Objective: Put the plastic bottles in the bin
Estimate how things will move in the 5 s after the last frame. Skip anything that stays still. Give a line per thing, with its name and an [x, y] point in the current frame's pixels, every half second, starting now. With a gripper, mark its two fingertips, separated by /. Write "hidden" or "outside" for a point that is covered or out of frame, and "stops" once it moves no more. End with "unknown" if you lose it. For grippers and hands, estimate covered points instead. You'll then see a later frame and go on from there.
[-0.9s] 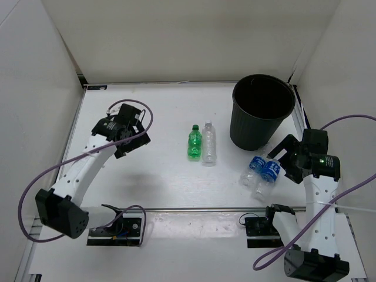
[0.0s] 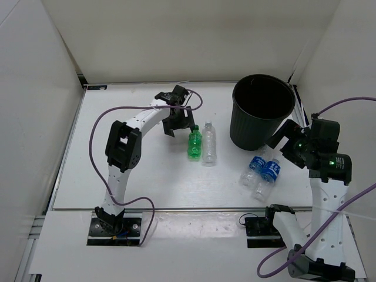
green plastic bottle: [194, 143] [194, 143] [194, 145] [213, 63] [251, 83] hidden hidden hidden hidden hidden hidden
clear unlabelled plastic bottle: [209, 144] [209, 144] [218, 144] [214, 144] [208, 143] [206, 144] [210, 145] [213, 144] [210, 130] [236, 48] [250, 95]
robot's left gripper: [175, 136]/[192, 132] [187, 133]/[202, 128] [191, 141]/[201, 137] [207, 58]/[216, 53] [247, 74]/[258, 70] [186, 62]/[200, 54] [196, 125]/[212, 122] [206, 142]/[222, 140] [205, 130]/[215, 129] [239, 53]/[252, 56] [247, 88]/[264, 94]
robot's right gripper: [267, 141]/[286, 155] [269, 145]/[289, 159] [276, 151]/[297, 165] [275, 158]/[296, 173] [280, 154]/[300, 170] [275, 160]/[295, 174] [270, 162]/[290, 177] [272, 163]/[292, 177] [272, 166]/[292, 180] [269, 168]/[289, 182] [268, 165]/[287, 181]

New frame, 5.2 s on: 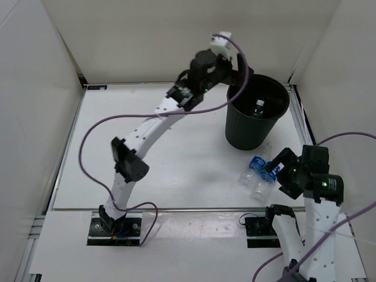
blue-label plastic bottle: [267, 179] [267, 180] [269, 180] [289, 141] [301, 86] [244, 108] stops
blue-label plastic bottle: [256, 166] [256, 166] [256, 166] [256, 166] [256, 166] [256, 166] [256, 166] [259, 167] [261, 139] [262, 96] [258, 103]
robot's left gripper: [233, 66]/[253, 70] [169, 90]/[191, 93] [155, 107]/[177, 108] [152, 116]/[174, 113] [154, 120]/[175, 117] [152, 122]/[173, 120] [152, 126]/[172, 124] [147, 131]/[168, 128] [145, 131]/[165, 128] [145, 134]/[165, 131] [135, 134]/[156, 131]
robot's right gripper: [263, 169]/[280, 187] [261, 167]/[277, 183] [265, 179]/[272, 188] [283, 141]/[289, 152] [295, 65]/[302, 75] [292, 91]/[310, 109] [263, 155]/[276, 173] [255, 162]/[266, 174] [276, 129]/[284, 139] [267, 67]/[283, 80] [286, 87]/[305, 103]

